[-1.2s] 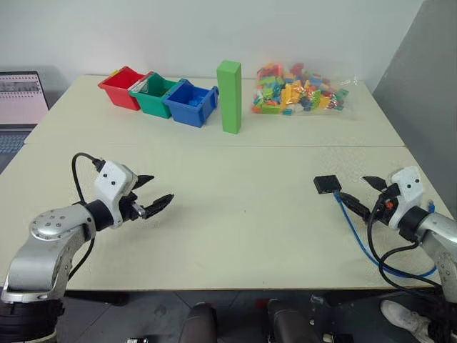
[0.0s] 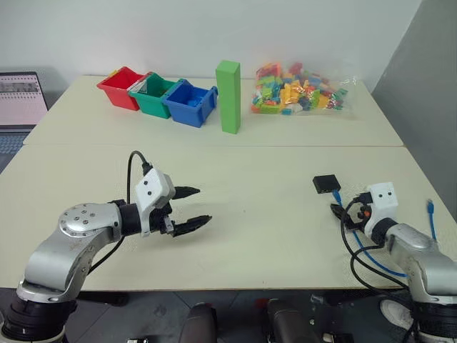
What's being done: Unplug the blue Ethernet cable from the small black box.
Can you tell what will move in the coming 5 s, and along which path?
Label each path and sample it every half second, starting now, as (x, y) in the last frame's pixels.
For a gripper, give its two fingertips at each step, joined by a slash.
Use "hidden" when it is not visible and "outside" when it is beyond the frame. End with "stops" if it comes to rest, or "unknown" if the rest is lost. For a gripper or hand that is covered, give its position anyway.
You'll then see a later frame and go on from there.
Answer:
small black box: (327, 184) (317, 185) (288, 185) (245, 196) (226, 201) (224, 202) (221, 210) (220, 217) stops
blue Ethernet cable: (393, 272) (392, 269) (381, 254) (346, 229) (331, 219) (329, 219) (327, 222) stops
left gripper: (200, 191)/(212, 217) (206, 196)/(216, 222) (211, 202)/(221, 224) (224, 196)/(230, 212) (228, 196)/(231, 204) (225, 199)/(228, 203) (223, 205)/(225, 210) (222, 212)/(223, 217) stops
right gripper: (353, 199)/(331, 204) (337, 194)/(324, 198) (305, 186)/(302, 190) (261, 185)/(261, 192) (242, 185)/(243, 192) (242, 183)/(244, 203) (241, 187)/(241, 212) (239, 193)/(236, 214) (237, 196)/(233, 215) (237, 202)/(233, 215) (240, 203)/(236, 210)

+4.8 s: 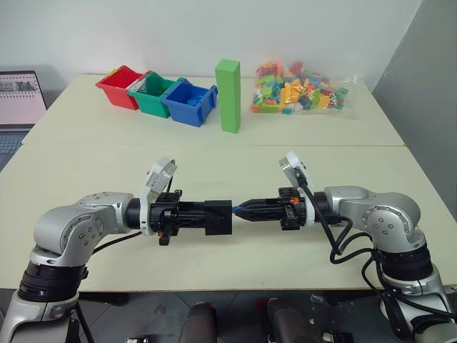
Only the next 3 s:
small black box: (218, 217) (211, 214) (204, 209) (196, 204) (157, 156) (155, 162) (156, 162)
blue Ethernet cable: (325, 224) (328, 221) (331, 217) (334, 214) stops
left gripper: (221, 212)/(222, 218) (214, 209)/(215, 215) (206, 204)/(208, 210) (198, 198)/(201, 204) (154, 152)/(164, 156) (145, 163)/(164, 170) (126, 177)/(153, 186)
right gripper: (238, 207)/(234, 214) (245, 191)/(241, 195) (254, 170)/(250, 172) (264, 149)/(258, 148) (243, 162)/(231, 192) (245, 166)/(232, 194) (267, 172)/(253, 199)

